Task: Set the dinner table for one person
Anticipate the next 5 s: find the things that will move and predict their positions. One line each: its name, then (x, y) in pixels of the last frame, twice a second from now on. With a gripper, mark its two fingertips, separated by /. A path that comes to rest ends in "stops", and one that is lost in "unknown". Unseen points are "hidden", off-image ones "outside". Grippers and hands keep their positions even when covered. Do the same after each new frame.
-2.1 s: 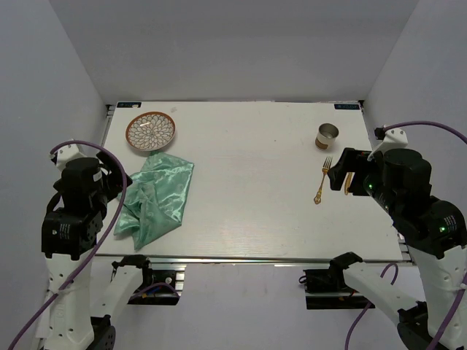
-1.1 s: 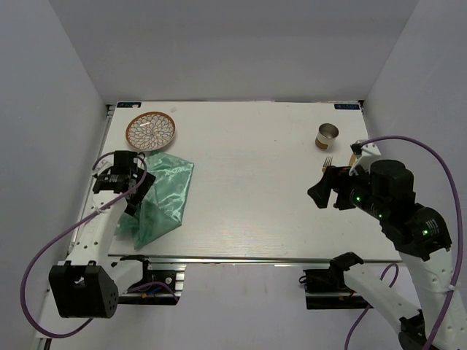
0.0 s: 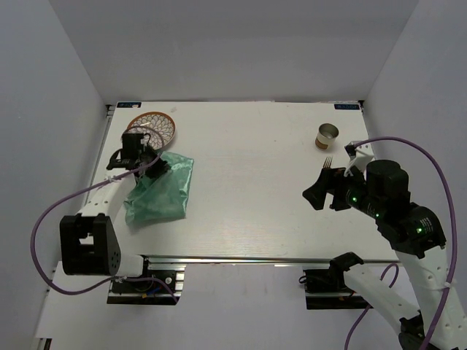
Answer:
green satin placemat: (161, 190) (194, 184) (211, 183) (211, 183) (211, 183) (212, 181) (213, 177) (221, 172) stops
robot's left gripper: (169, 167)/(169, 167) (242, 166)/(242, 166) (237, 184)/(258, 183) (164, 217)/(179, 196) (153, 202)/(163, 182) (165, 196)/(165, 195) (183, 154)/(183, 154) (248, 113)/(256, 110) (200, 162)/(220, 151) (174, 199)/(195, 185) (152, 215)/(173, 198)
robot's right gripper: (303, 191)/(326, 188) (302, 185)/(325, 186) (295, 186)/(316, 185) (267, 178)/(283, 174) (272, 191)/(287, 184) (272, 194)/(287, 187) (274, 189)/(291, 185) (290, 178)/(311, 181) (283, 188)/(302, 194) (282, 173)/(297, 182) (284, 166)/(297, 174)

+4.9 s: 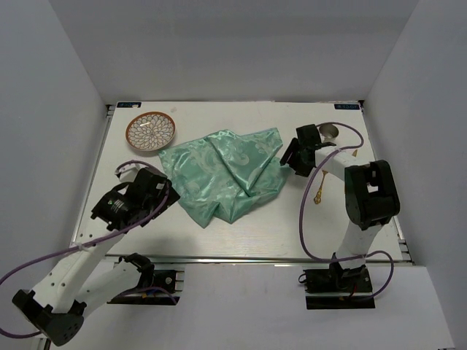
green satin placemat: (223, 172) (223, 172) (225, 173) (228, 175) (228, 176) (229, 177) (229, 177) (229, 178) (230, 177) (241, 173) (234, 179)
robot's left gripper: (154, 212)/(175, 196) (150, 218)/(172, 202) (182, 223)/(200, 207) (206, 229)/(218, 207) (202, 228)/(209, 206) (206, 229)/(213, 208) (201, 228)/(207, 209) (204, 222)/(209, 207) (198, 211)/(198, 211) (177, 176)/(177, 176) (148, 141)/(148, 141)
robot's right gripper: (283, 164)/(296, 172) (289, 168)/(290, 169) (293, 173)/(293, 173) (298, 181)/(298, 181) (298, 184)/(298, 184) (297, 187)/(297, 187) (297, 190)/(297, 190) (296, 192)/(296, 192) (296, 192)/(296, 192) (308, 164)/(308, 164) (343, 146)/(343, 146)

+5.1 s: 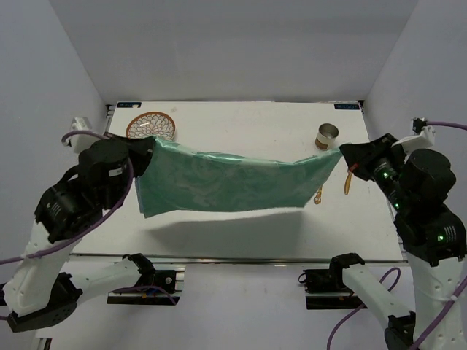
green satin placemat: (232, 180) (243, 150) (254, 148) (247, 170) (244, 181) (243, 181) (236, 182) (236, 183) (237, 184) stops
robot's left gripper: (153, 139)/(153, 139) (191, 94)/(191, 94) (177, 140)/(177, 140) (162, 205)/(177, 189) (194, 183)/(214, 171) (185, 208)/(204, 197) (176, 216)/(194, 202) (166, 213)/(185, 202) (166, 213)/(185, 202) (166, 209)/(186, 197) (167, 206)/(187, 194)
robot's right gripper: (342, 144)/(342, 144) (322, 114)/(322, 114) (324, 139)/(324, 139) (313, 187)/(333, 195) (289, 181)/(309, 188) (280, 190)/(300, 194) (266, 188)/(286, 190) (268, 192)/(289, 195) (274, 190)/(294, 195) (274, 190)/(294, 195) (272, 193)/(292, 199)

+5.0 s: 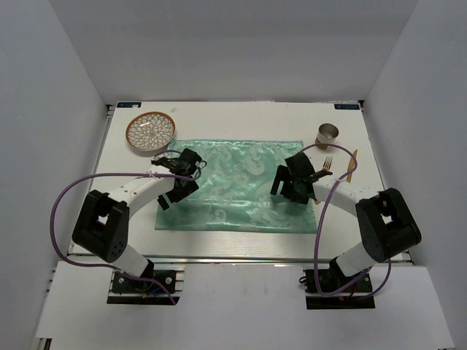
flower-patterned plate: (150, 131) (150, 131) (150, 131) (150, 131) (150, 131) (150, 131) (179, 136) (208, 141) (232, 151) (241, 176) (240, 179)
robot's left gripper: (167, 206)/(187, 194) (167, 197)/(187, 183) (167, 181)/(186, 165) (146, 160)/(154, 139) (145, 165)/(151, 145) (143, 159)/(146, 148) (139, 151)/(139, 151) (137, 125)/(137, 125) (218, 164)/(218, 164) (221, 181)/(221, 181) (218, 181)/(218, 181)
robot's right gripper: (272, 193)/(292, 199) (274, 191)/(295, 196) (273, 178)/(294, 183) (268, 202)/(281, 196) (276, 225)/(285, 215) (273, 224)/(284, 216) (276, 223)/(288, 215) (280, 225)/(292, 217) (293, 215)/(308, 216) (297, 221)/(312, 223) (297, 222)/(312, 223)

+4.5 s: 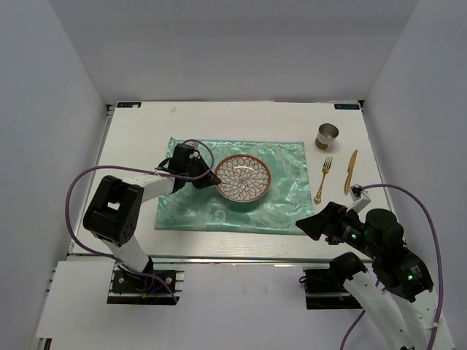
metal cup: (327, 136) (327, 136) (327, 136) hidden (327, 136) (327, 136) (328, 136) (317, 130) (298, 134) (290, 147) (288, 149)
robot's left gripper: (220, 181)/(220, 181) (217, 181)/(217, 181) (205, 179)/(217, 172) (169, 181)/(191, 171) (167, 197)/(190, 191) (170, 198)/(193, 193) (171, 198)/(194, 193) (171, 197)/(193, 192) stops
robot's right gripper: (297, 221)/(312, 223) (297, 222)/(312, 223) (290, 220)/(306, 222) (290, 174)/(311, 183) (322, 120)/(341, 132) (335, 130)/(351, 139) (338, 137)/(339, 138) (338, 130)/(338, 130) (302, 143)/(302, 143) (299, 148)/(299, 148) (302, 145)/(321, 153)

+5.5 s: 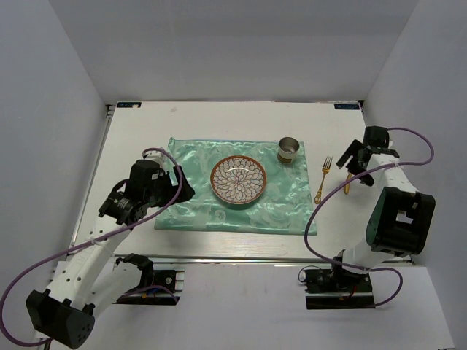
gold knife: (350, 172) (351, 172) (353, 172) (351, 171) (330, 183) (308, 197) (300, 201) (297, 199) stops
robot's right gripper: (342, 168)/(361, 180) (345, 178)/(363, 190) (350, 180)/(353, 182) (348, 185)/(349, 186) (327, 189)/(329, 190) (305, 205)/(306, 206) (300, 209)/(302, 209) (297, 208)/(300, 209) (294, 186)/(312, 191) (309, 180)/(324, 186) (325, 180)/(325, 180)

